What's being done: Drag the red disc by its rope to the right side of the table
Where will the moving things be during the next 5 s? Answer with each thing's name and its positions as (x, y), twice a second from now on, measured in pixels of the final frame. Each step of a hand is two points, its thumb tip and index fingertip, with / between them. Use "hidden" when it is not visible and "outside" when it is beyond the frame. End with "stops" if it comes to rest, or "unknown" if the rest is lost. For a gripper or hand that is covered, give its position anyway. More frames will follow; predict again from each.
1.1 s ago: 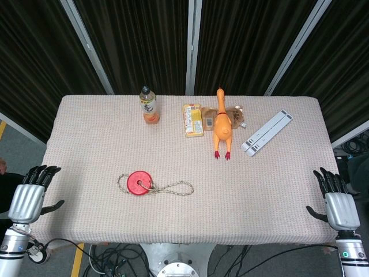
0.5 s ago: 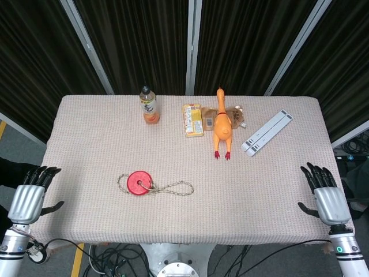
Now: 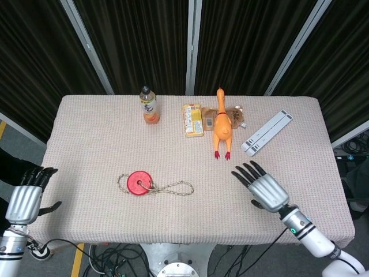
red disc: (139, 182) (139, 182) (139, 182) (139, 182) (142, 183) (146, 183) (149, 184) (181, 179) (238, 173) (262, 173) (262, 173)
braided rope: (156, 186) (156, 186) (156, 186) (156, 186) (158, 188) (162, 189) (165, 187) (209, 179) (270, 175) (293, 177) (277, 180)
left robot hand: (61, 202)/(58, 169) (54, 201)/(48, 168) (52, 202)/(45, 169) (50, 203)/(44, 170) (50, 203)/(44, 170) (50, 203)/(44, 170) (52, 202)/(46, 170) (55, 203)/(50, 170) (58, 203)/(54, 170) stops
right robot hand: (251, 201)/(232, 172) (212, 208)/(185, 188) (206, 210)/(180, 191) (205, 209)/(180, 191) (202, 204)/(181, 187) (201, 199)/(184, 185) (199, 187)/(195, 181) (248, 178)/(244, 173) (310, 179)/(308, 173) (336, 180)/(336, 174) (293, 171)/(291, 165)

